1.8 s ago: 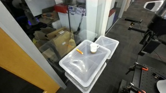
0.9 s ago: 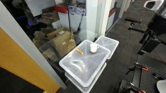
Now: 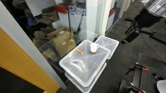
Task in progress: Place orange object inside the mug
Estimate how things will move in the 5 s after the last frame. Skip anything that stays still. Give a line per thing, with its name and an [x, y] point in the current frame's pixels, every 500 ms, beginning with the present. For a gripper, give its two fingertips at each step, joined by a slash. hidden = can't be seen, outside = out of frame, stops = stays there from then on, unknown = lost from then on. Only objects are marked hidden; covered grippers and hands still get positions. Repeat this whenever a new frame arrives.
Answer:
gripper: [126, 34]/[122, 42] [118, 31]/[114, 39] [113, 31]/[109, 39] [112, 31]/[107, 38] [106, 31]/[102, 38] [103, 32]/[98, 38] [100, 35]/[96, 41] [99, 38]/[95, 44] [99, 39]/[95, 45] [97, 41]/[93, 47] [94, 43]/[91, 49]

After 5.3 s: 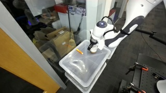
gripper: [93, 44]/[89, 50] [90, 46]/[87, 52] [88, 47]/[85, 52] [86, 47]/[83, 52] [85, 47]/[82, 52] [85, 48]/[82, 53] [84, 49]/[81, 54] [83, 48]/[79, 53] [82, 49]/[79, 54] [82, 51]/[79, 54] [81, 51]/[80, 52]

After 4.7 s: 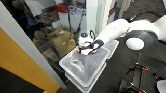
orange marker: [80, 52] [79, 52] [79, 51] [80, 50] [81, 48] [83, 46] [84, 44] [85, 42] [87, 40] [89, 38] [91, 37]
gripper: [81, 51]/[80, 53] [81, 51]/[80, 52] [81, 50]/[80, 51] [82, 50]/[81, 51] [82, 49]/[82, 50] [84, 47]/[83, 48] [85, 44]/[84, 45] [87, 42]/[86, 43] [89, 39]/[88, 40] [91, 38]/[90, 39] [92, 38]/[91, 39]

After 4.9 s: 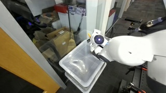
orange marker: [91, 37] [91, 37] [93, 35] [93, 35] [91, 39] [90, 41] [92, 41] hidden hidden hidden hidden
gripper: [92, 38]/[91, 39] [92, 37]/[91, 38] [94, 35]/[92, 36] [95, 35]/[93, 35] [90, 40]/[89, 41] [91, 41]/[90, 42] [93, 42]/[91, 42] [93, 41]/[92, 42] [93, 42]/[90, 43] [94, 41]/[88, 44] [95, 39]/[88, 42]

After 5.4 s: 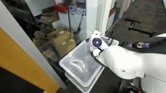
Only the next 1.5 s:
gripper: [95, 36]/[88, 39] [95, 34]/[88, 36] [94, 32]/[87, 35] [94, 32]/[87, 35]

